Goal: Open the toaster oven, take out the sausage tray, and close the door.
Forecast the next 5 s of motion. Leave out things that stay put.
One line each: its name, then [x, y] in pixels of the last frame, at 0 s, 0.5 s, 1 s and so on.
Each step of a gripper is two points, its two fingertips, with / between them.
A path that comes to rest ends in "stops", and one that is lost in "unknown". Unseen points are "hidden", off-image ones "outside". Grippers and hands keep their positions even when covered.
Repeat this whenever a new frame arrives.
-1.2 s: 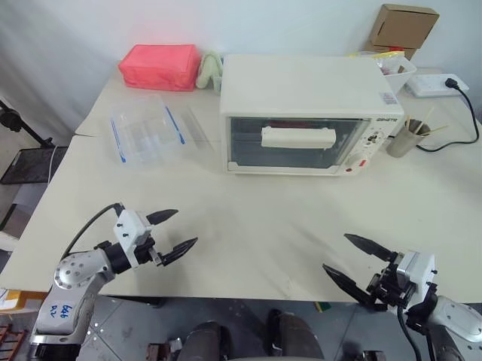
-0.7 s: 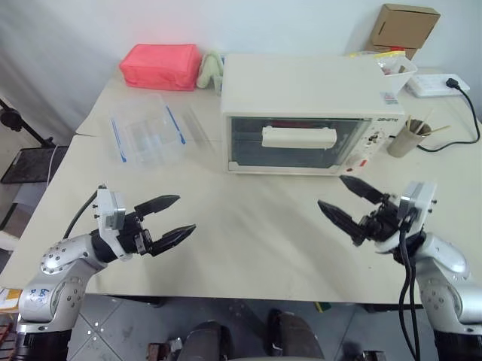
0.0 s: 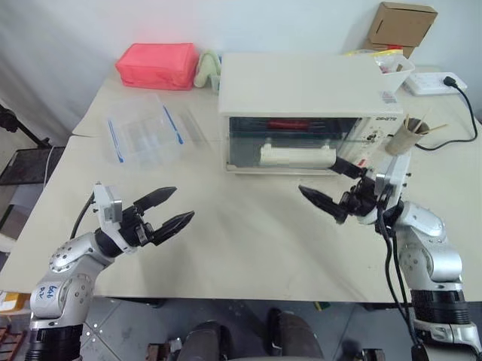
glass toaster oven door: [294, 154] [297, 175] [300, 188] [289, 201] stops
metal baking tray: [288, 117] [288, 117] [288, 117] [288, 117] [288, 117] [288, 117] [288, 117] [286, 119] [286, 132] [292, 157] [288, 175]
red sausage: [289, 124] [289, 124] [289, 124] [289, 124] [289, 124] [289, 124] [289, 124] [287, 126] [290, 142] [298, 171] [295, 192]
left gripper: [177, 188]/[194, 212] [207, 176]/[218, 192] [244, 165]/[247, 170] [247, 186]/[250, 191] [236, 189]/[243, 201] [225, 181]/[237, 198] [233, 168]/[244, 185] [243, 141]/[252, 158] [233, 131]/[242, 143] [218, 147]/[225, 154] [220, 164]/[222, 168]
right gripper: [325, 159]/[298, 187] [327, 187]/[303, 217] [336, 204]/[311, 235] [366, 204]/[335, 233] [334, 145]/[308, 172] [309, 123]/[297, 134] [297, 127]/[294, 133] [293, 131]/[291, 136] [295, 148]/[294, 153] [304, 178]/[304, 183] [303, 198]/[303, 204]

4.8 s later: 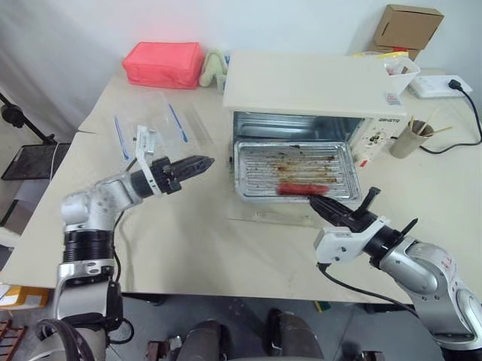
glass toaster oven door: [286, 202] [286, 202] [286, 202] [286, 202] [286, 202] [290, 180] [295, 153] [297, 142] stops
metal baking tray: [296, 171] [275, 181] [270, 187] [230, 197] [175, 220] [169, 220] [174, 219] [200, 219] [230, 221] [261, 223] [267, 222]
red sausage: [303, 189] [285, 196] [279, 202] [244, 202] [198, 223] [195, 221] [201, 220] [224, 223] [258, 227] [291, 231] [298, 232]
left gripper: [209, 157]/[215, 160] [236, 175]/[233, 179] [242, 196]/[236, 200] [206, 205]/[205, 210] [157, 234]/[156, 240] [155, 236]/[154, 242] [161, 235]/[158, 241] [181, 231]/[179, 237] [210, 227]/[207, 232] [238, 222]/[234, 226] [234, 226]/[230, 229]
right gripper: [310, 196]/[310, 202] [292, 202]/[293, 208] [285, 209]/[287, 218] [325, 212]/[317, 234] [358, 203]/[357, 206] [347, 199]/[344, 208] [346, 185]/[341, 200] [353, 200]/[344, 229] [366, 218]/[352, 252] [380, 237]/[361, 276] [382, 241]/[361, 281]

